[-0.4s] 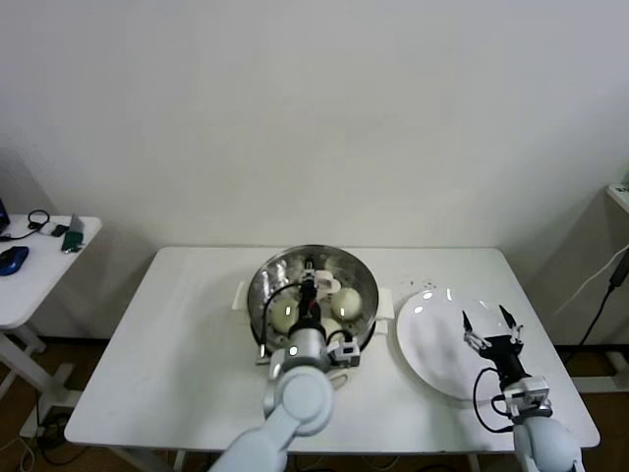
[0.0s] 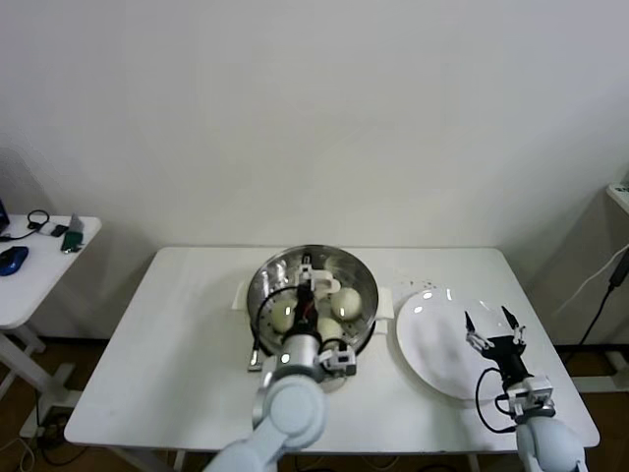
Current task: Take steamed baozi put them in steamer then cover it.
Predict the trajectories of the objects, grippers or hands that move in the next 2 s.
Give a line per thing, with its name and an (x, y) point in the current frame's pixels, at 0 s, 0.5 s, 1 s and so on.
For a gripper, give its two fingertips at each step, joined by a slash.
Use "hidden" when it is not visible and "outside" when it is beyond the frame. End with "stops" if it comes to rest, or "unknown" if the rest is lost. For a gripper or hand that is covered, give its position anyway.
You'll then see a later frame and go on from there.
robot's left gripper: (307, 254)/(309, 274) (288, 255)/(296, 285) (249, 269)/(269, 298) (178, 273)/(218, 292) (131, 321)/(177, 324)
robot's right gripper: (505, 309)/(468, 313) (506, 305)/(469, 309) (505, 300)/(467, 305) (497, 303)/(459, 308) (492, 309)/(455, 314)

